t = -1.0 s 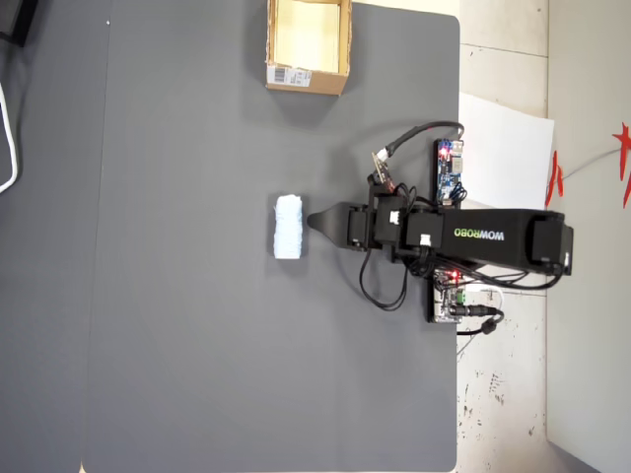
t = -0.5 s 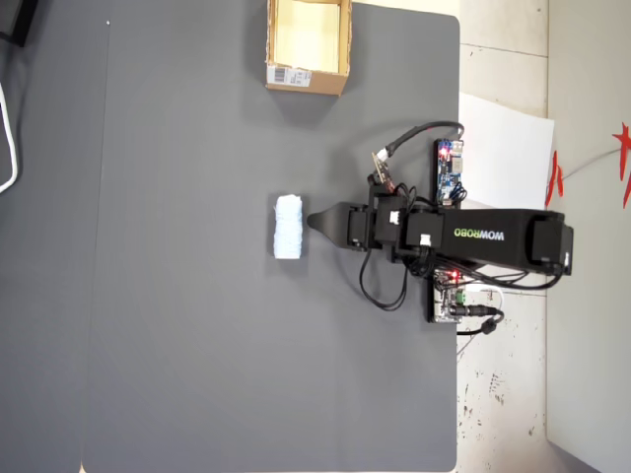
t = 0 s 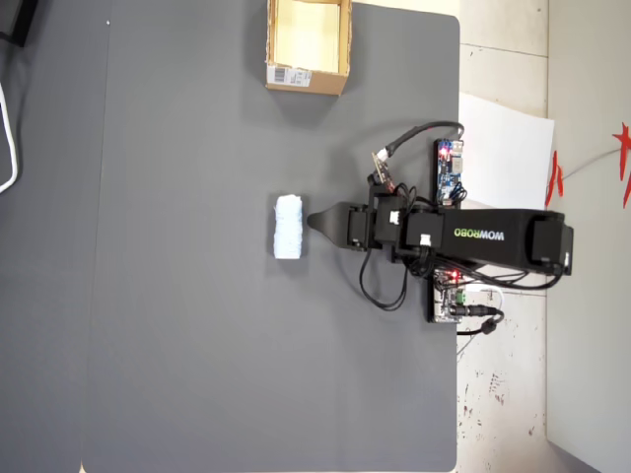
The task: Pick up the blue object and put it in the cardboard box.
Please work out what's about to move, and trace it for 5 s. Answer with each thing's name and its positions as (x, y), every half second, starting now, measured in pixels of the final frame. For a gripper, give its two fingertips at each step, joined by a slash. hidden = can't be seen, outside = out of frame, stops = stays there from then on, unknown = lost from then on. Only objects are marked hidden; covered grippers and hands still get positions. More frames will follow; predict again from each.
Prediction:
light blue foam block: (288, 227) (288, 227) (288, 227) (288, 227) (289, 227) (291, 227) (297, 222) (305, 220) (300, 156) (297, 90) (299, 33)
black robot gripper: (308, 221)/(313, 222) (308, 221)/(313, 222) (308, 230)/(314, 230) (294, 239)/(311, 238) (284, 236)/(308, 236) (274, 234)/(305, 233) (282, 231)/(307, 230) (290, 228)/(312, 229) (286, 153)/(304, 164) (291, 78)/(304, 102) (304, 13)/(310, 54)

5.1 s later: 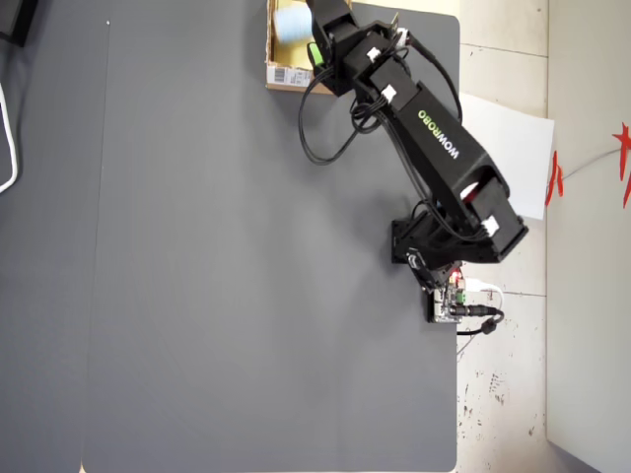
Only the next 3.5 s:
light blue foam block: (299, 22) (306, 52) stops
black robot gripper: (307, 0)/(312, 44) (296, 31)/(304, 71) (280, 127)/(295, 150) (287, 210)/(301, 214) (302, 231)/(309, 232) (306, 236)/(312, 236) stops

